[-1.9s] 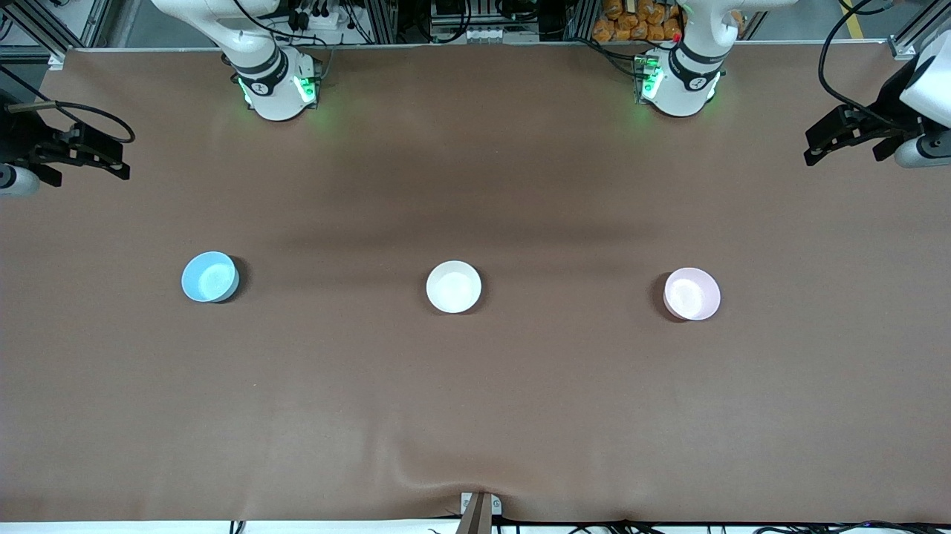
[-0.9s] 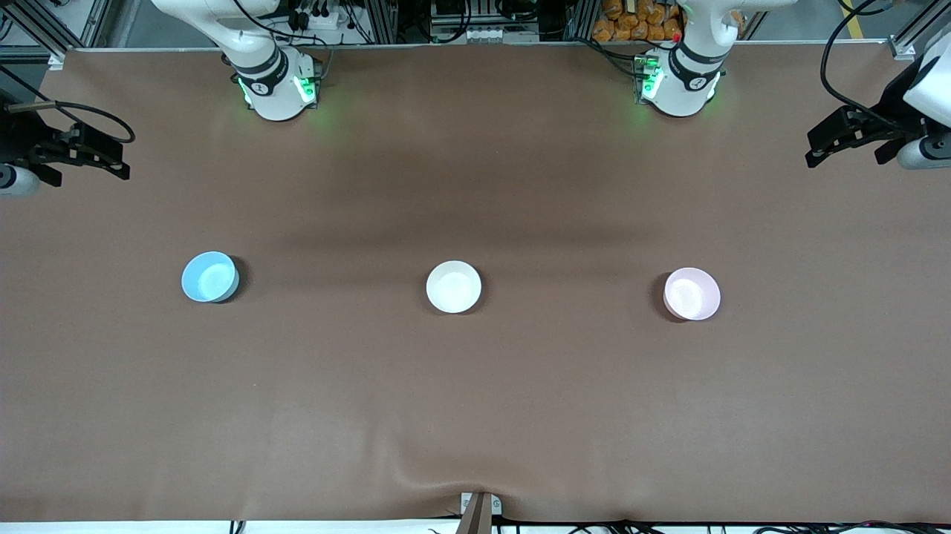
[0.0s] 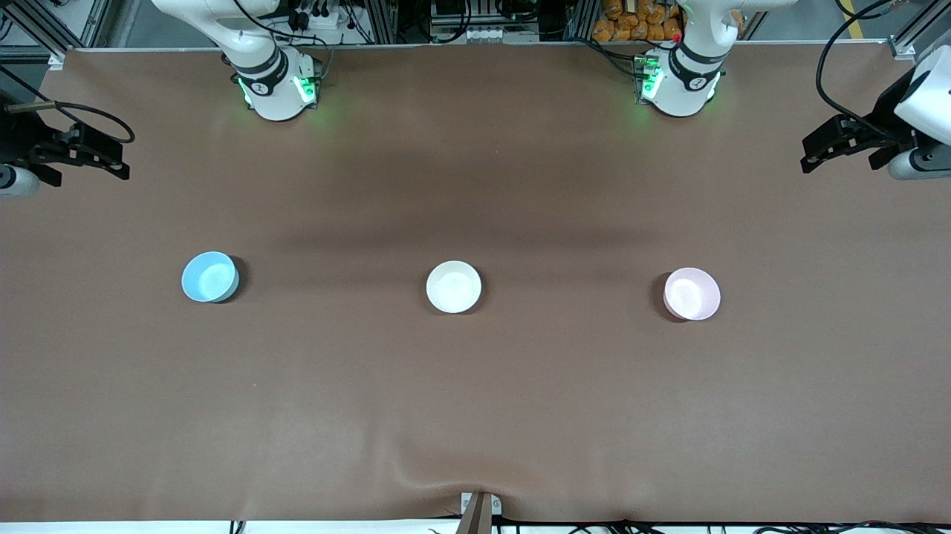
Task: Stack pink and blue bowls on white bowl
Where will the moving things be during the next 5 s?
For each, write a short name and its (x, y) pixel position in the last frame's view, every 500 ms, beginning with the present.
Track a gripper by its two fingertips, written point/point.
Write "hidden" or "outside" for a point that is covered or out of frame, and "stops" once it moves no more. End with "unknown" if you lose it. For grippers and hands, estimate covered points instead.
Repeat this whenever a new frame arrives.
pink bowl: (692, 294) (692, 294) (692, 294) (692, 294) (692, 294) (693, 294) (695, 297) (667, 288) (618, 279) (537, 270) (464, 263)
robot's left gripper: (806, 168)/(868, 164) (797, 178)/(857, 174) (750, 246)/(801, 243) (717, 285)/(756, 282) (711, 294)/(743, 291) (716, 296)/(733, 294) (720, 295)/(721, 295) (707, 292)/(708, 292) (648, 279)/(650, 279) (543, 255)/(544, 255) (490, 261)/(491, 261)

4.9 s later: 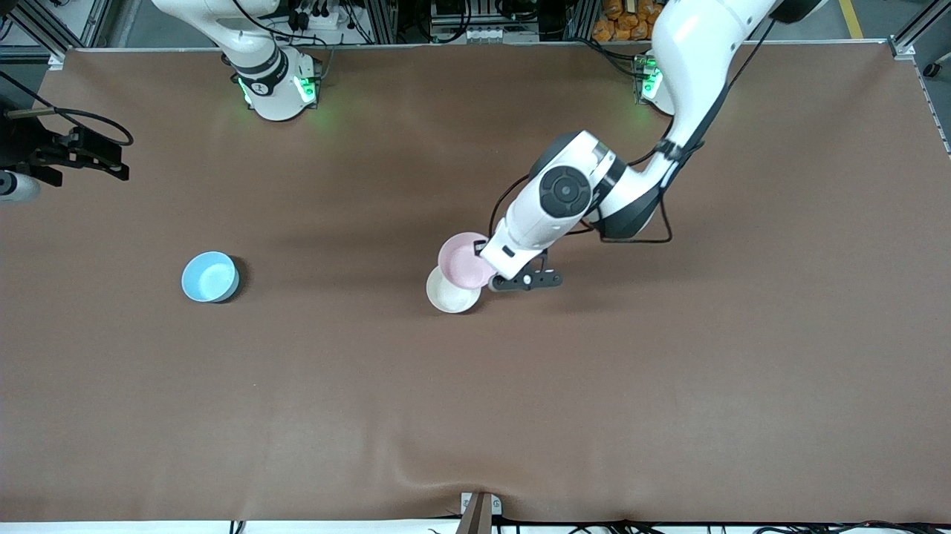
pink bowl: (467, 261) (450, 276) (452, 280) stops
robot's left gripper: (495, 258)/(496, 258) (476, 273)/(478, 273) (477, 277)/(478, 277) (480, 279)/(482, 279) (462, 280)/(488, 278) (570, 268)/(618, 255) (692, 227)/(746, 212) (757, 217)/(814, 205) (788, 205)/(850, 197) (788, 198)/(851, 190) (797, 197)/(861, 191)
robot's right gripper: (63, 179)/(125, 173) (63, 179)/(125, 173) (63, 179)/(125, 173) (63, 179)/(125, 173) (64, 181)/(125, 175) (83, 209)/(138, 206) (106, 245)/(154, 245) (135, 271)/(175, 271) (156, 283)/(184, 282) (175, 281)/(192, 281) (185, 281)/(187, 281)

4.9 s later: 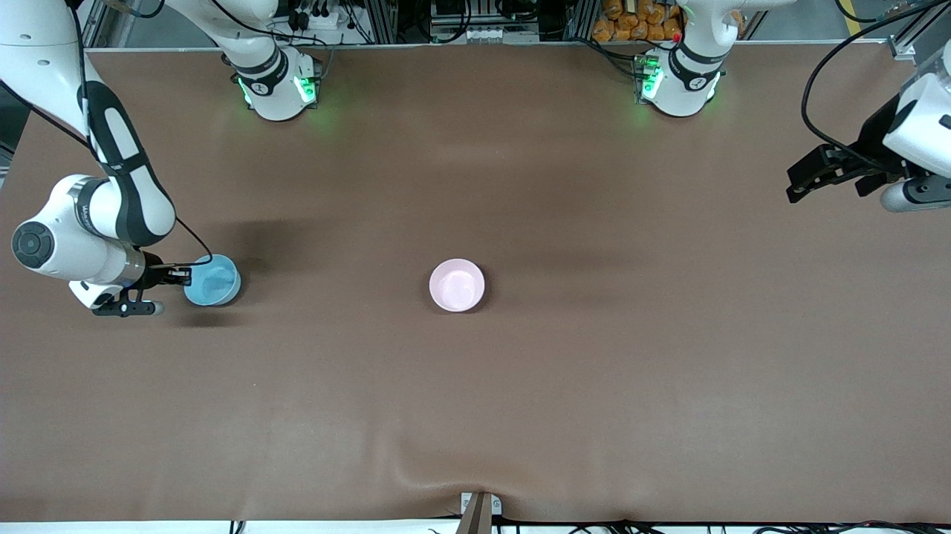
blue bowl: (211, 280) (217, 277) (281, 282) (374, 286) (418, 286) (435, 285) (453, 284) stops
robot's left gripper: (793, 197)/(856, 191) (825, 195)/(889, 190) (817, 187)/(880, 182) (811, 180)/(873, 175) (811, 189)/(872, 184) (811, 189)/(872, 184) (810, 191)/(870, 186) (803, 198)/(864, 195) (800, 206)/(860, 204) (808, 201)/(869, 198) (823, 188)/(886, 184)
robot's right gripper: (185, 281)/(187, 281) (180, 273)/(181, 273) (258, 274)/(259, 274) (348, 276)/(349, 277) (418, 271)/(419, 271) (429, 269)/(430, 270) (424, 272)/(435, 277) (358, 290)/(393, 312) (213, 275)/(258, 293) (111, 234)/(172, 235) (67, 180)/(129, 181)

